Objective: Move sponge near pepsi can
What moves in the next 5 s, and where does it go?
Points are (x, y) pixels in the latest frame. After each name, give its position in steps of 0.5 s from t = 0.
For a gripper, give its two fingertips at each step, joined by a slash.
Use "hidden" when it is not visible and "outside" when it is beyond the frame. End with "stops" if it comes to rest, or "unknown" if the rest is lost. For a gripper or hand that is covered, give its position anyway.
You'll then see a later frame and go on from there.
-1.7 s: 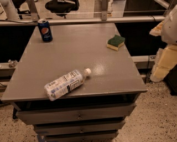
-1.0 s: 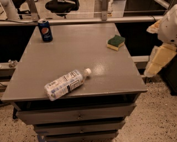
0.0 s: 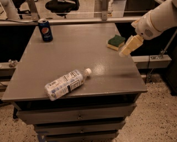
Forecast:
green and yellow sponge: (116, 43) (116, 43) (116, 43) (116, 43) (116, 43) (115, 43) (115, 43) (115, 43) (115, 43) (115, 43) (112, 32)
robot gripper: (121, 55)/(132, 24) (114, 52)/(126, 27) (108, 49)/(121, 29) (104, 47)/(118, 31) (105, 47)/(116, 34) (105, 47)/(114, 37) (105, 47)/(114, 37) (105, 47)/(113, 37) (105, 47)/(113, 37) (105, 47)/(113, 37) (103, 36)/(111, 25)

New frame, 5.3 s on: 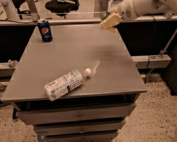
green and yellow sponge: (109, 22) (106, 23) (104, 51) (114, 62) (114, 62) (114, 62) (114, 62) (114, 62) (114, 62) (114, 61) (113, 59)
robot gripper: (100, 26)/(108, 12) (96, 18)/(103, 2) (92, 16)/(96, 3) (86, 15)/(86, 11) (90, 23)/(89, 20) (96, 35)/(95, 32) (102, 49)/(107, 32) (109, 59)/(114, 30) (115, 65)/(118, 36) (118, 68)/(120, 43) (117, 66)/(119, 50)

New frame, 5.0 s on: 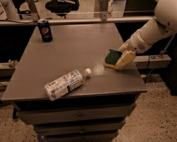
green and yellow sponge: (113, 59) (113, 53) (113, 33) (113, 32) stops
robot gripper: (117, 66)/(119, 50) (117, 63)/(118, 51) (118, 56)/(117, 53) (114, 52)/(113, 49) (112, 49)/(111, 46) (112, 46)/(112, 42) (111, 42)/(115, 34) (110, 42)/(123, 27) (110, 43)/(124, 27) (108, 39)/(123, 26) (106, 36)/(120, 25)

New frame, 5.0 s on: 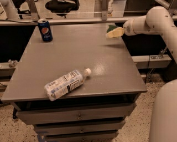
green and yellow sponge: (113, 31) (113, 31) (113, 31) (112, 31) (113, 30) (110, 27) (104, 26) (97, 26) (88, 29) (80, 32) (72, 37)
robot gripper: (106, 36)/(120, 25) (105, 37)/(118, 26) (104, 38)/(117, 27) (106, 36)/(114, 29) (109, 34)/(114, 30) (107, 32)/(111, 28) (103, 30)/(106, 26) (97, 31)/(99, 27) (90, 34)/(92, 30) (82, 37)/(84, 33) (74, 42)/(76, 37)

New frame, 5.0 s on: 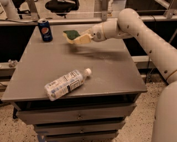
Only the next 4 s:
green and yellow sponge: (72, 37) (66, 40) (61, 43) (57, 44) (54, 44) (54, 43) (55, 43) stops
robot gripper: (74, 42)/(76, 37) (68, 45)/(70, 40) (64, 48)/(65, 43) (60, 49)/(61, 44) (58, 49)/(59, 43) (58, 48)/(59, 42) (58, 48)/(61, 40) (60, 51)/(68, 35) (64, 50)/(74, 31)

